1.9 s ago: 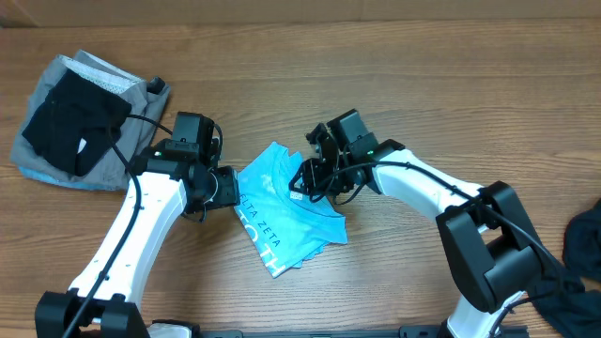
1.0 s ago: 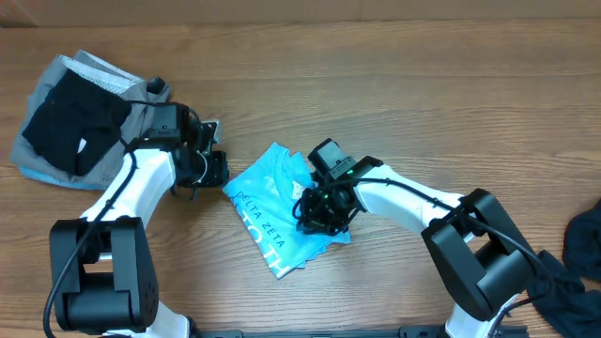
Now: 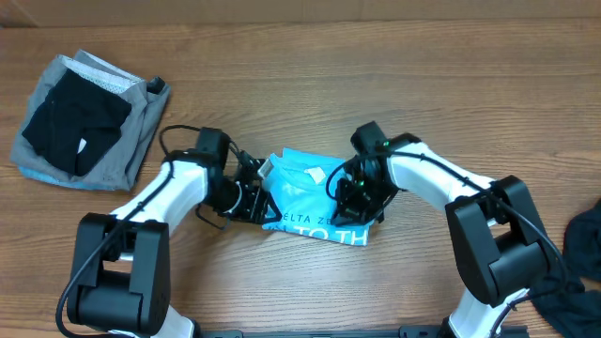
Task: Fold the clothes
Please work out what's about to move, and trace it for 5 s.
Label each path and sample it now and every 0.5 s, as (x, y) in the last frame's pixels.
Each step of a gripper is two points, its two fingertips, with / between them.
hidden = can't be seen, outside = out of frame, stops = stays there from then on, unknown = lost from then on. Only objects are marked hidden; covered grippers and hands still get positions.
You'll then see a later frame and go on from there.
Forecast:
light blue printed T-shirt: (316, 198) (311, 197) (313, 197) (313, 197) (313, 197) (315, 199) (322, 204) (295, 201) (162, 93) (89, 65) (77, 89)
robot's left gripper: (265, 216)/(279, 217) (230, 193)/(237, 192) (246, 198)/(253, 197) (287, 203)/(288, 203) (245, 204)/(267, 203) (252, 195)/(278, 192) (302, 203)/(310, 203) (277, 207)/(278, 206) (164, 89)/(165, 88) (61, 38)/(63, 38) (71, 92)/(72, 91)
robot's right gripper: (333, 224)/(336, 225) (332, 226)/(335, 229) (332, 227)/(336, 229) (341, 195)/(345, 197) (345, 205)/(350, 208) (346, 206)/(350, 208) (346, 206)/(350, 209) (359, 208)/(361, 208) (361, 189)/(364, 190) (364, 197)/(367, 198) (365, 200)/(368, 202)

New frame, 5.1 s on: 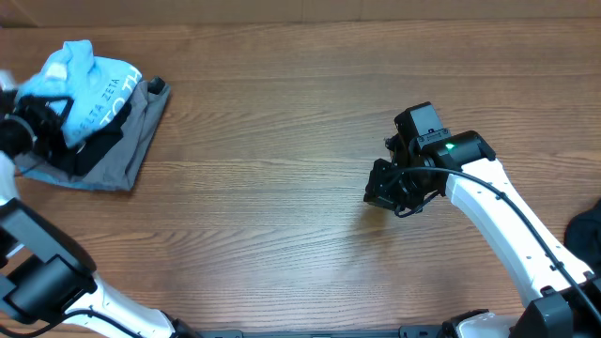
robot's left gripper: (66, 109)/(68, 105) (23, 143)/(26, 127) (87, 93)/(91, 91) (99, 128)/(103, 124) (91, 110)/(152, 111) (121, 170)/(184, 176) (124, 163)/(185, 167) (129, 158)/(186, 160) (132, 154)/(188, 154) stops
robot's right gripper: (365, 201)/(368, 202) (365, 202)/(369, 203) (366, 204)/(370, 205) (368, 208)/(372, 209) (378, 170)/(388, 172) (402, 174)/(449, 166) (394, 190)/(439, 179) (441, 172)/(499, 158) (414, 207)/(461, 197) (409, 203)/(455, 192) (409, 203)/(455, 192)

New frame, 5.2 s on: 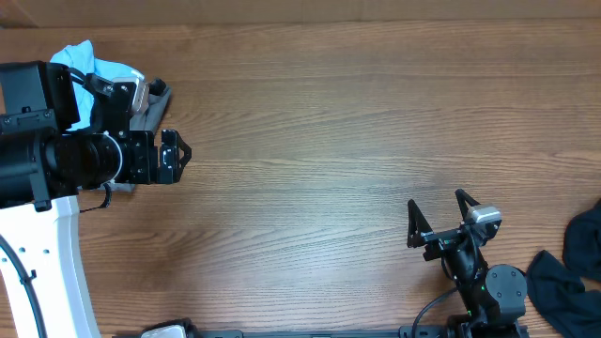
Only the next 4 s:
robot's left gripper: (134, 152)/(189, 152) (148, 98)/(210, 118) (177, 160)/(234, 187) (192, 193)/(243, 214) (199, 195)/(246, 214) stops

